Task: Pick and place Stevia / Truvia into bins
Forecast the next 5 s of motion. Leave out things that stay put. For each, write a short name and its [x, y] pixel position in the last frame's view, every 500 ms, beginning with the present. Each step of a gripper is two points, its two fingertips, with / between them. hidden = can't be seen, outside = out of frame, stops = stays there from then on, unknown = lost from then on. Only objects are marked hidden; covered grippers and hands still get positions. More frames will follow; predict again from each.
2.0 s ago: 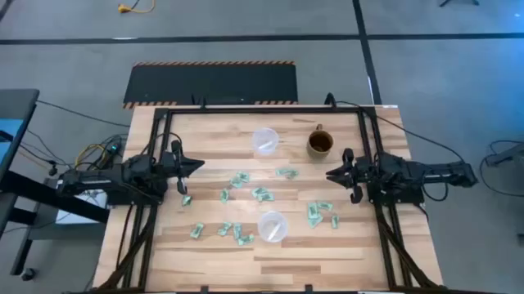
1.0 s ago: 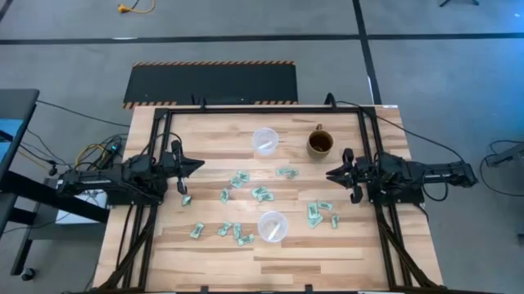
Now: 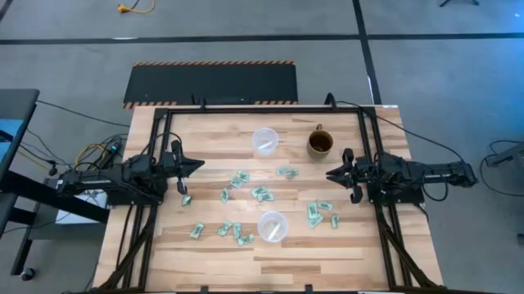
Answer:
robot's left gripper: [205, 162]/[205, 162] [205, 162]/[205, 162] [205, 162]/[205, 162] [205, 162]/[205, 162] [203, 157]/[203, 157] [177, 157]/[177, 157] [183, 173]/[183, 173] [193, 170]/[193, 170] [196, 181]/[196, 181] [198, 183]/[198, 183] [199, 183]/[199, 183]
robot's right gripper: [326, 177]/[325, 174] [326, 177]/[325, 174] [326, 172]/[326, 169] [357, 147]/[356, 144] [352, 149]/[351, 146] [330, 166]/[329, 163] [328, 187]/[327, 184] [332, 196]/[334, 189] [328, 202]/[331, 193] [321, 208]/[324, 201] [324, 209]/[326, 201]

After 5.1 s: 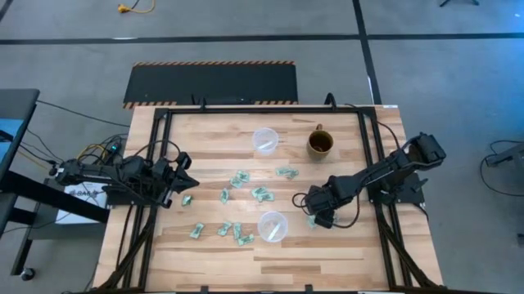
green sweetener packet: hidden hidden hidden hidden [279, 208] hidden [275, 232] stops
robot's left gripper: [199, 183]/[199, 183] [199, 180]/[199, 180] [197, 171]/[197, 171] stops
robot's right gripper: [324, 209]/[326, 202] [325, 208]/[326, 204] [330, 195]/[330, 195] [304, 177]/[304, 177] [281, 220]/[281, 219] [275, 226]/[274, 221] [295, 214]/[295, 207] [325, 209]/[329, 201] [343, 213]/[348, 207] [338, 223]/[344, 217] [331, 225]/[340, 218]

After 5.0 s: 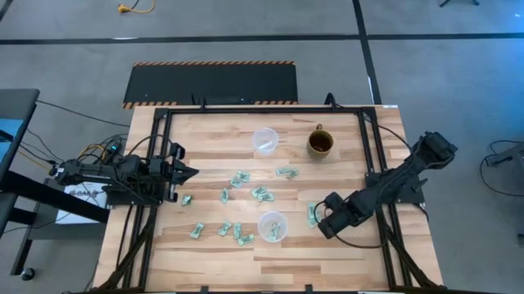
robot's left gripper: [198, 170]/[198, 170] [198, 170]/[198, 170] [198, 170]/[198, 170] [198, 170]/[198, 170] [198, 170]/[198, 170] [199, 177]/[199, 177] [198, 188]/[198, 188] [200, 182]/[200, 182] [200, 183]/[200, 183] [204, 188]/[204, 188] [205, 183]/[205, 183]
robot's right gripper: [331, 225]/[340, 218] [332, 225]/[340, 219] [336, 221]/[337, 221] [331, 196]/[331, 195] [289, 214]/[289, 214] [282, 221]/[282, 216] [291, 218]/[290, 210] [321, 199]/[325, 192] [322, 205]/[327, 199] [315, 209]/[320, 203] [313, 207]/[317, 202]

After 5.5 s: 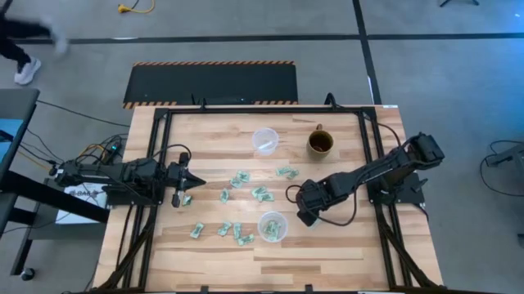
robot's right gripper: [309, 212]/[317, 204] [309, 215]/[318, 207] [311, 214]/[317, 207] [312, 208]/[312, 208] [297, 208]/[297, 207] [279, 225]/[279, 224] [279, 228]/[278, 222] [298, 219]/[298, 209] [320, 220]/[323, 211] [318, 226]/[323, 214] [319, 226]/[318, 214]

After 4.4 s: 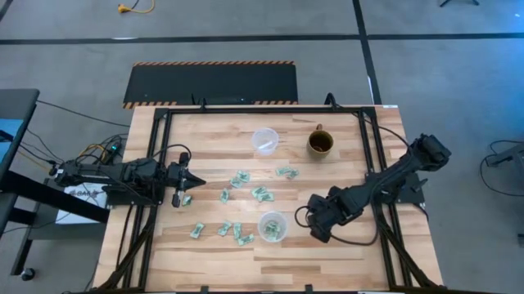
robot's right gripper: [319, 223]/[324, 212] [318, 227]/[318, 215] [320, 225]/[318, 214] [319, 222]/[318, 218] [310, 218]/[310, 218] [279, 225]/[279, 225] [275, 223]/[275, 223] [277, 231]/[276, 228] [281, 216]/[280, 210] [294, 174]/[294, 168] [297, 177]/[297, 172]

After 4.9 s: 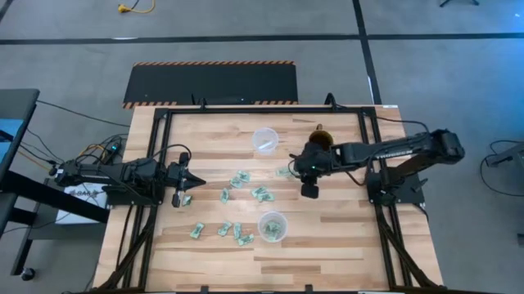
green sweetener packet: [292, 174] hidden hidden hidden hidden hidden [276, 220] [273, 226] [273, 232] stops
robot's right gripper: [296, 177]/[296, 171] [295, 181]/[295, 172] [294, 177]/[294, 165] [291, 180]/[291, 170] [292, 180]/[292, 175] [294, 179]/[294, 178] [280, 214]/[280, 214] [273, 228]/[273, 228] [275, 233]/[272, 229] [280, 202]/[279, 195] [290, 171]/[290, 164]

